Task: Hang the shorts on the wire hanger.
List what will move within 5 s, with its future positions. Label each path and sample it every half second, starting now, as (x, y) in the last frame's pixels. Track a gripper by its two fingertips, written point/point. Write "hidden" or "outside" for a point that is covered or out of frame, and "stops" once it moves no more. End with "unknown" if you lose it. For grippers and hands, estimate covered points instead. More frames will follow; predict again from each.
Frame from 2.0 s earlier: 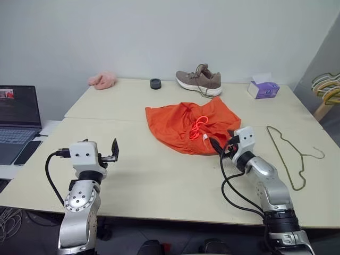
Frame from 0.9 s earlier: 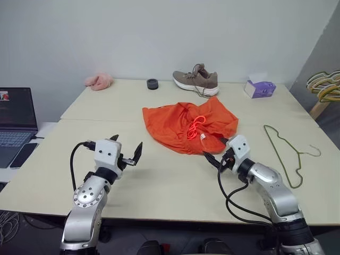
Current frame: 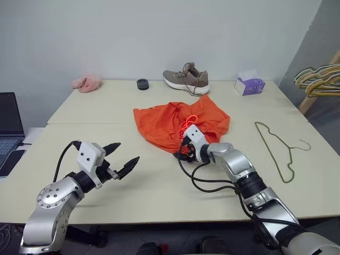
orange shorts: (182, 125) (184, 134) (186, 143) (186, 147) (185, 147) (184, 146) (181, 143) (179, 140) (179, 138) (175, 133) (169, 124)
olive green wire hanger: (279, 150) (277, 149) (274, 148) (272, 147) (270, 147) (266, 146) (262, 144) (262, 144) (262, 145) (263, 144) (266, 141)
left gripper: (121, 143)/(140, 156) (125, 144)/(143, 158) (129, 145)/(145, 160) (128, 147)/(143, 163) (127, 145)/(135, 166) (136, 148)/(139, 162) (136, 142)/(139, 147) (132, 137)/(134, 141) (129, 139)/(131, 143) (123, 130)/(125, 134) (120, 97)/(123, 99)
right gripper: (173, 154)/(183, 145) (191, 164)/(198, 148) (210, 174)/(213, 152) (212, 182)/(210, 154) (208, 189)/(205, 160) (207, 189)/(204, 159) (202, 184)/(196, 156) (202, 170)/(194, 151) (198, 158)/(199, 149) (201, 137)/(203, 133) (205, 97)/(207, 95)

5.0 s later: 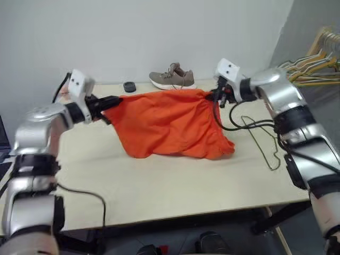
orange shorts: (169, 124) (154, 28) (156, 137) (164, 152) (167, 161) (167, 164) (168, 166) (162, 169) (160, 170) (160, 170) (157, 172)
olive green wire hanger: (266, 141) (259, 135) (257, 140) (266, 144) (270, 146) (271, 146) (272, 146) (265, 143) (262, 143) (253, 140) (210, 128)
left gripper: (120, 97)/(123, 99) outside (130, 174)/(132, 177) (130, 198)/(132, 202) (135, 202)/(139, 211) (147, 183)/(152, 201) (160, 151)/(169, 175) (164, 144)/(171, 168) (166, 140)/(173, 164) (162, 137)/(170, 157) (140, 123)/(151, 137)
right gripper: (205, 97)/(207, 95) (176, 6)/(178, 4) (182, 134)/(184, 136) (205, 161)/(207, 163) (216, 168)/(220, 165) (222, 157)/(229, 144) (234, 137)/(248, 120) (253, 146)/(265, 134) (264, 155)/(271, 150) (260, 153)/(263, 151) (235, 130)/(237, 129)

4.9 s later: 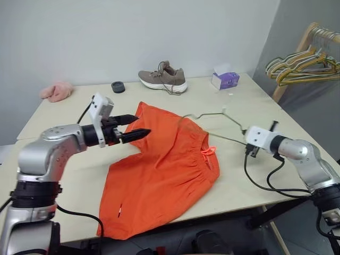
olive green wire hanger: (217, 126) (183, 134) (181, 136) (178, 138) (179, 140) (182, 148) (180, 154) (180, 153) (194, 148) (235, 142) (240, 147)
left gripper: (139, 117)/(151, 130) (144, 147)/(149, 162) (147, 155)/(151, 165) (149, 163)/(153, 168) (149, 158)/(151, 162) (148, 159)/(150, 163) (147, 162)/(148, 166) (146, 160)/(149, 167) (142, 142)/(151, 160) (133, 143)/(144, 157) (137, 151)/(145, 169)
right gripper: (242, 132)/(244, 130) (210, 124)/(211, 122) (205, 127)/(206, 122) (200, 130)/(200, 121) (211, 144)/(215, 121) (212, 163)/(214, 138) (209, 164)/(210, 156) (209, 164)/(210, 161) (221, 165)/(223, 162) (253, 172)/(254, 170) (255, 179)/(257, 177)

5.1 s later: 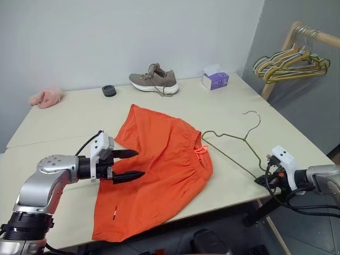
orange shorts: (151, 173) (151, 173) (156, 171) (161, 165) (159, 162) (156, 165) (153, 167) (150, 169) (149, 171) (147, 172) (146, 172)
olive green wire hanger: (240, 148) (223, 145) (227, 150) (215, 134) (188, 123) (180, 128) (171, 133) (162, 139) (163, 142) (160, 138) (159, 133)
left gripper: (139, 153)/(146, 173) (133, 168)/(140, 188) (132, 161)/(140, 181) (134, 155)/(144, 175) (121, 117)/(135, 134) (124, 116)/(133, 135) (135, 123)/(137, 142) (147, 130)/(142, 148) (143, 145)/(144, 150) (139, 147)/(141, 150) (137, 146)/(140, 149)
right gripper: (254, 181)/(256, 178) (241, 174)/(242, 172) (242, 180)/(244, 177) (220, 161)/(222, 159) (209, 150)/(211, 148) (208, 147)/(209, 145) (203, 148)/(204, 145) (198, 148)/(199, 146) (199, 148)/(201, 145) (216, 157)/(219, 139) (200, 161)/(205, 148)

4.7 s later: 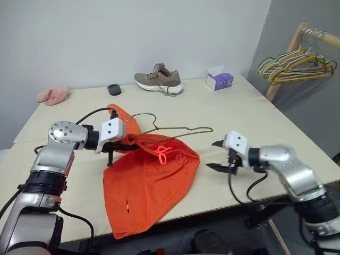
orange shorts: (146, 173) (147, 172) (151, 171) (156, 172) (157, 173) (157, 172) (157, 172) (157, 172) (158, 172) (162, 173) (165, 175)
olive green wire hanger: (159, 133) (159, 132) (151, 129) (141, 135) (135, 140) (133, 142) (131, 143) (131, 144) (135, 144) (145, 144) (152, 146)
left gripper: (137, 145)/(140, 148) (137, 147)/(140, 150) (133, 149)/(136, 152) (122, 156)/(124, 158) (115, 159)/(118, 161) (113, 159)/(115, 161) (111, 160)/(114, 162) (109, 159)/(112, 161) (113, 156)/(116, 158) (125, 156)/(128, 158) (131, 157)/(134, 159)
right gripper: (206, 164)/(211, 145) (197, 159)/(200, 150) (197, 148)/(199, 146) (201, 142)/(202, 140) (200, 140)/(201, 138) (200, 139)/(201, 137) (200, 138)/(202, 136) (199, 136)/(201, 134) (194, 134)/(197, 132) (187, 137)/(191, 130) (187, 149)/(191, 133)

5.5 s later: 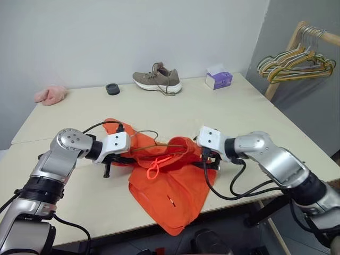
orange shorts: (167, 175) (168, 176) (169, 176) (181, 175) (209, 174) (245, 172) (284, 162) (323, 151) stops
olive green wire hanger: (156, 149) (157, 149) (162, 146) (186, 140) (231, 138) (273, 140) hidden hidden hidden hidden hidden
left gripper: (134, 159)/(137, 161) (136, 159)/(138, 162) (129, 148)/(134, 156) (130, 131)/(138, 148) (161, 129)/(168, 147) (192, 128)/(197, 150) (214, 116)/(222, 141) (235, 104)/(247, 132) (241, 97)/(255, 126) stops
right gripper: (191, 163)/(193, 139) (190, 157)/(192, 152) (195, 154)/(196, 152) (211, 156)/(213, 154) (246, 162)/(248, 160) (280, 169)/(282, 166) outside outside outside outside outside

